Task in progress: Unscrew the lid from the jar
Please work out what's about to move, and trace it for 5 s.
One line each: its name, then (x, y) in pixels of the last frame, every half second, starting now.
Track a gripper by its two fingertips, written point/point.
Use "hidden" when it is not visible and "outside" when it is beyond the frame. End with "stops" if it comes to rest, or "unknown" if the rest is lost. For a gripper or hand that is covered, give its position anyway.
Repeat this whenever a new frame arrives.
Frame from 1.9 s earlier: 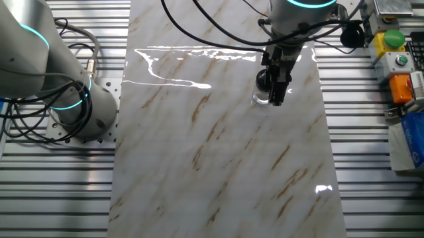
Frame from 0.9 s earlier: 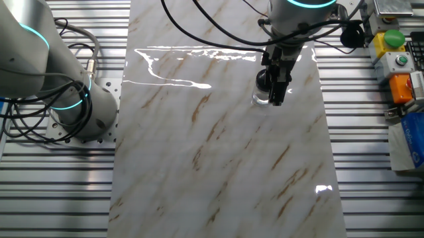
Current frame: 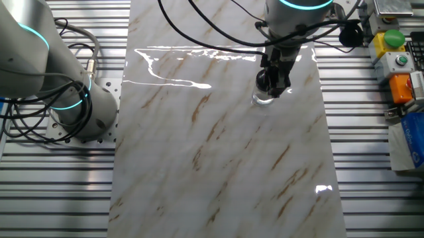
gripper: (269, 77)/(272, 95) (269, 85)/(270, 88) (270, 86)/(270, 86) (270, 86)/(270, 86) (270, 86)/(270, 86) (270, 86)/(270, 86) (270, 87)/(270, 87) (270, 86)/(270, 86) (269, 85)/(269, 85) (271, 65)/(271, 65) (271, 59)/(274, 62)

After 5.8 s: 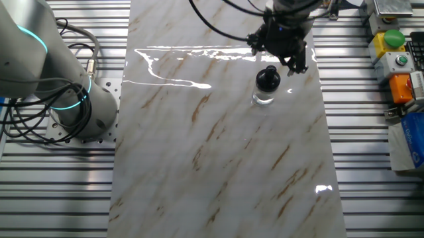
gripper: (258, 57)/(287, 74) (259, 62)/(292, 80) (258, 65)/(290, 82) (253, 67)/(284, 85) (252, 68)/(283, 86) (256, 72)/(280, 86) (256, 74)/(280, 89) (258, 75)/(278, 89) (258, 76)/(277, 88) (257, 78)/(279, 86) (257, 81)/(279, 83)

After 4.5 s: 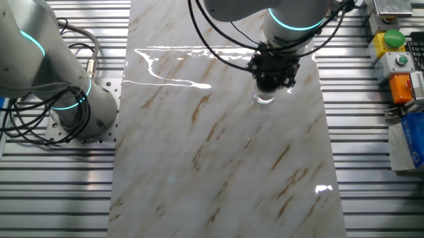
gripper: (257, 78)/(279, 86) (257, 81)/(279, 83) (257, 84)/(279, 80) (257, 85)/(278, 78) (257, 87)/(276, 77) (258, 88)/(275, 76) (258, 89)/(274, 75) (258, 88)/(275, 76) (256, 87)/(279, 75) (251, 83)/(287, 75) (252, 76)/(290, 83)

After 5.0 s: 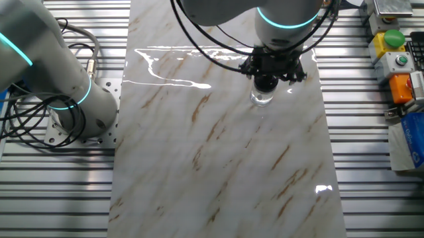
gripper: (252, 76)/(290, 83) (257, 69)/(289, 90) (259, 65)/(283, 91) (257, 59)/(275, 84) (255, 63)/(273, 83) (254, 66)/(272, 86) (255, 68)/(273, 88) (255, 68)/(272, 88) (257, 71)/(271, 87) (255, 73)/(272, 86) (252, 76)/(274, 83)

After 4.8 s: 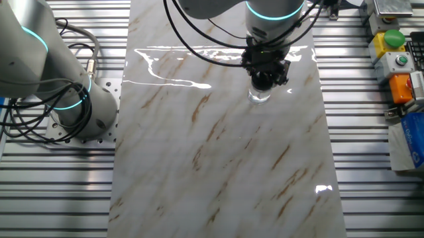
black jar lid: (262, 79) (262, 79) (262, 79) (263, 77) (264, 75) (264, 73) (265, 72) (266, 70) (266, 69) stops
gripper: (253, 75)/(273, 84) (251, 78)/(274, 81) (252, 79)/(275, 79) (252, 76)/(275, 79) (252, 74)/(274, 80) (254, 69)/(275, 77) (256, 67)/(275, 78) (258, 64)/(276, 77) (258, 61)/(276, 73) stops

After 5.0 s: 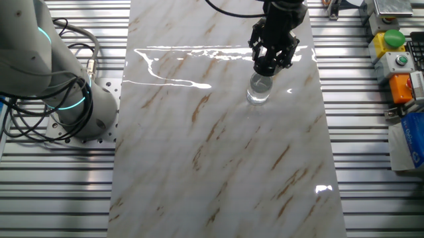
gripper: (257, 60)/(275, 72) (256, 62)/(274, 72) (257, 62)/(275, 72) (256, 63)/(274, 72) (256, 63)/(274, 72) (256, 63)/(274, 72) (256, 64)/(274, 73) (254, 61)/(277, 73) (254, 61)/(278, 73) (253, 62)/(278, 73) (248, 56)/(280, 71)

